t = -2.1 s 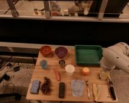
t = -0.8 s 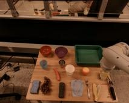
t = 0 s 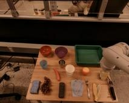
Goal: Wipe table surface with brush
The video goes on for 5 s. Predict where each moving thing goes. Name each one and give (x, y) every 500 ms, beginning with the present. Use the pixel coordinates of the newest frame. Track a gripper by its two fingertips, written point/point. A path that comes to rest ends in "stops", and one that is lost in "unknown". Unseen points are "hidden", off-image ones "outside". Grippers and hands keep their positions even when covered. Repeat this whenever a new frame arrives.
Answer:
robot's right gripper: (103, 77)/(101, 61) (103, 77)/(101, 61) (103, 77)/(101, 61) (104, 76)/(105, 61) (107, 74)/(117, 63) (107, 73)/(120, 64) (107, 74)/(122, 68) (107, 76)/(121, 70) (107, 77)/(122, 71) (106, 77)/(121, 72) (108, 77)/(122, 73)

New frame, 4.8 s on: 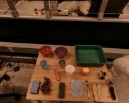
robot's right gripper: (107, 77)/(121, 72) (108, 78)/(123, 75) (108, 78)/(122, 75) (108, 78)/(122, 76) (104, 82)/(118, 79) (103, 81)/(116, 78) (104, 82)/(115, 79) (108, 81)/(111, 80) (109, 80)/(110, 80) (110, 79)/(111, 79) (111, 79)/(112, 78)

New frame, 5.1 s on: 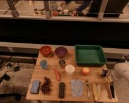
black-handled dish brush: (109, 82) (112, 83) (110, 84) (108, 85) (108, 87) (111, 88) (112, 86) (108, 85) (108, 85) (111, 86) (113, 86)
robot's right gripper: (112, 79)/(113, 79) (116, 79)/(116, 79) (114, 80)/(115, 80) (111, 81)/(112, 80) (111, 83)/(111, 82) (114, 84)/(115, 84) (115, 83)/(116, 82) (111, 80)/(112, 80) (110, 81)/(110, 81) (113, 83)/(114, 83) (116, 83)/(117, 83)

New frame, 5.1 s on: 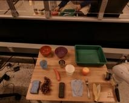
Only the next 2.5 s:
black-handled dish brush: (113, 86) (110, 85) (108, 86) (111, 87) (110, 85) (108, 85)
robot's right gripper: (116, 82)/(117, 82) (113, 81)/(114, 80) (110, 82)/(111, 82) (114, 83)/(115, 83) (112, 81)/(113, 81) (111, 81)/(111, 81)

